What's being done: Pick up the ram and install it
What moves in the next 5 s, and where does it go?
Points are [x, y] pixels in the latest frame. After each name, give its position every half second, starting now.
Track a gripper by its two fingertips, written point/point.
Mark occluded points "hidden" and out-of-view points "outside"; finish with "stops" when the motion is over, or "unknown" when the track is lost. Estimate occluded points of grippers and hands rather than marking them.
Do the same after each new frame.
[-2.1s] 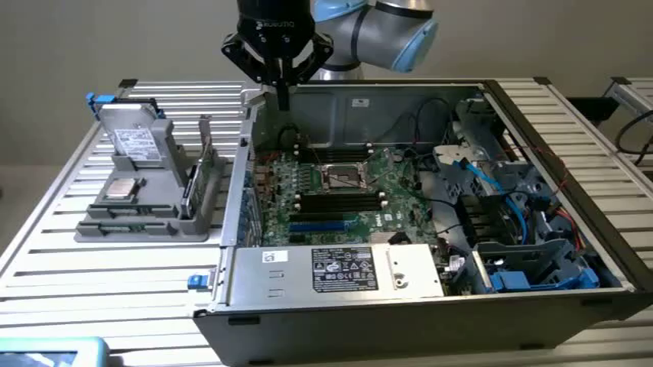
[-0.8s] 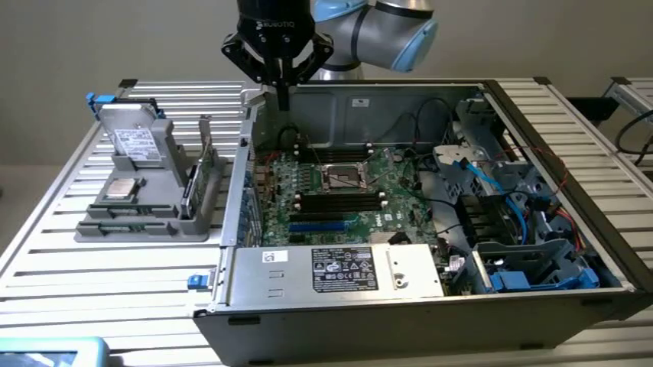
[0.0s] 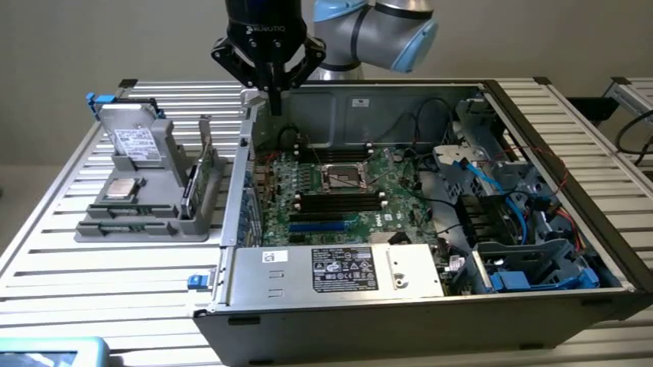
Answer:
gripper: [278, 112]/[277, 112] [260, 113]/[260, 113] [243, 114]/[243, 114] [228, 117]/[227, 117] [214, 121]/[213, 121] [197, 126]/[197, 126] [180, 131]/[180, 131] [164, 137]/[164, 137] [149, 142]/[149, 142] [133, 146]/[133, 146] [120, 149]/[119, 149]

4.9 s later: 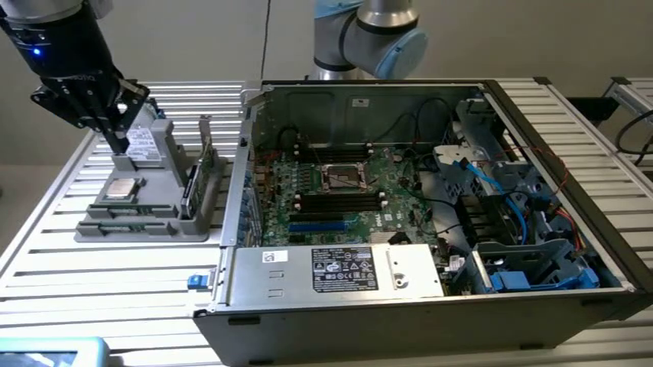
gripper: [122, 149]/[122, 149] [109, 151]/[109, 151] [100, 153]/[99, 153] stops

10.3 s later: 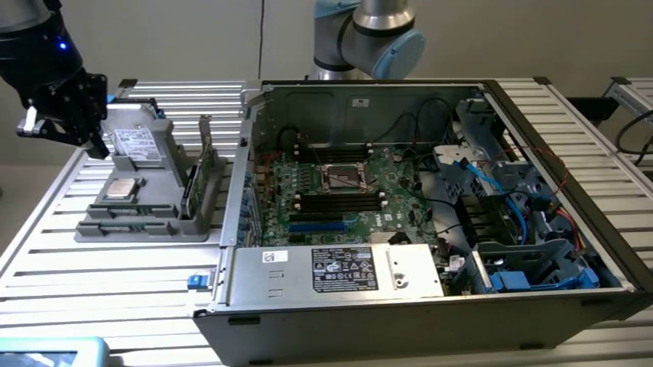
gripper: [101, 156]/[100, 156] [100, 156]/[100, 156] [100, 156]/[100, 157] [102, 157]/[98, 162] [106, 159]/[97, 173] [108, 164]/[100, 178] [110, 169]/[103, 183] [113, 173]/[106, 187] [115, 177]/[109, 191] [117, 182]/[111, 195] [118, 185]/[112, 199]

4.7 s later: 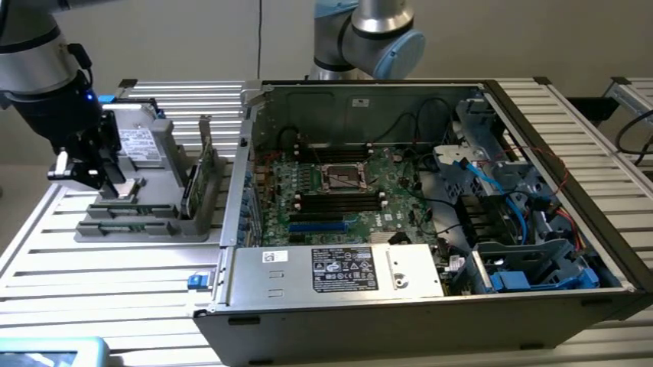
gripper: [118, 183]/[111, 197] [119, 187]/[113, 200] [122, 191]/[115, 205] [124, 195]/[118, 209] [126, 200]/[120, 213] [128, 205]/[122, 218] [130, 209]/[125, 222] [133, 213]/[127, 226] [134, 215]/[129, 229] stops

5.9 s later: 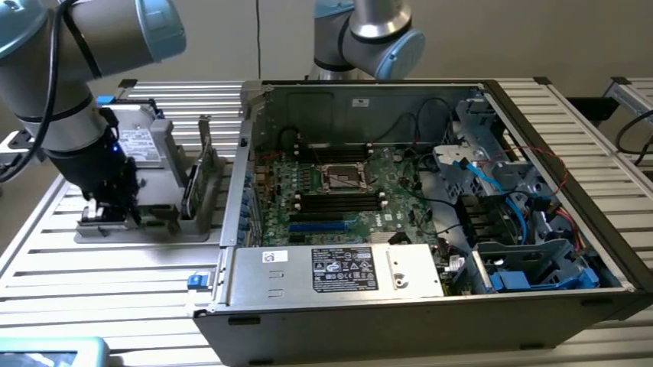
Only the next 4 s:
green RAM stick: [124, 227] [118, 219] [112, 210] [114, 200] [116, 190] [117, 179] [119, 169] [127, 158] [135, 149]
gripper: [133, 223]/[132, 224] [128, 215]/[127, 216] [124, 208]/[123, 209] [119, 200]/[118, 201] [118, 190]/[118, 191] [125, 179]/[125, 180] [134, 167]/[133, 169] [143, 155]/[143, 156] [154, 143]/[154, 144]

